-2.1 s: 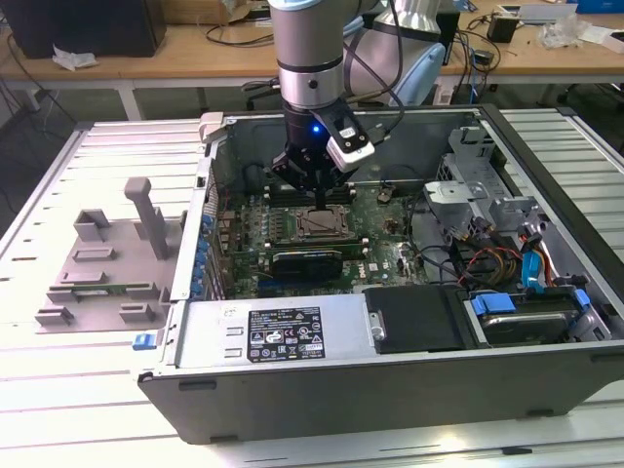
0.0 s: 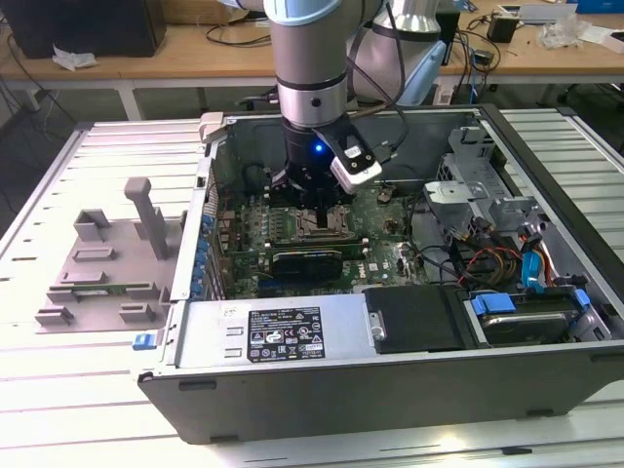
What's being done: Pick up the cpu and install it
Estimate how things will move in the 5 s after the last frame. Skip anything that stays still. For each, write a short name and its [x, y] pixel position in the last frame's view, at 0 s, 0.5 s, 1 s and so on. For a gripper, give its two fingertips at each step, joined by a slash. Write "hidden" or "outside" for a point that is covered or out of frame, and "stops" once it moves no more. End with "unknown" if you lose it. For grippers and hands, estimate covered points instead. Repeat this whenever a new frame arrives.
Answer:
gripper: [322, 224]/[322, 224] [322, 225]/[322, 225] [319, 225]/[318, 225] [316, 224]/[316, 224] [314, 225]/[314, 225] [312, 227]/[312, 227] [311, 229]/[311, 229] [306, 231]/[305, 231] [304, 234]/[303, 234] stops

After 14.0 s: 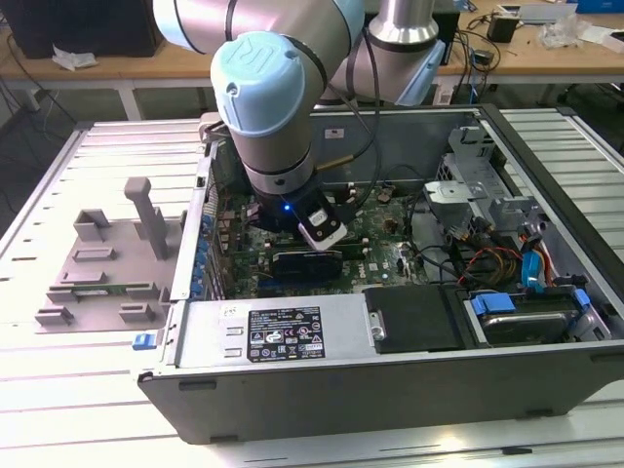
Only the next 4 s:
gripper: [299, 235]/[298, 235] [296, 236]/[296, 236] [296, 234]/[296, 234] [294, 233]/[294, 233] [294, 235]/[293, 235] [294, 228]/[293, 228] [298, 222]/[298, 222] [315, 220]/[315, 220] [322, 217]/[322, 217]

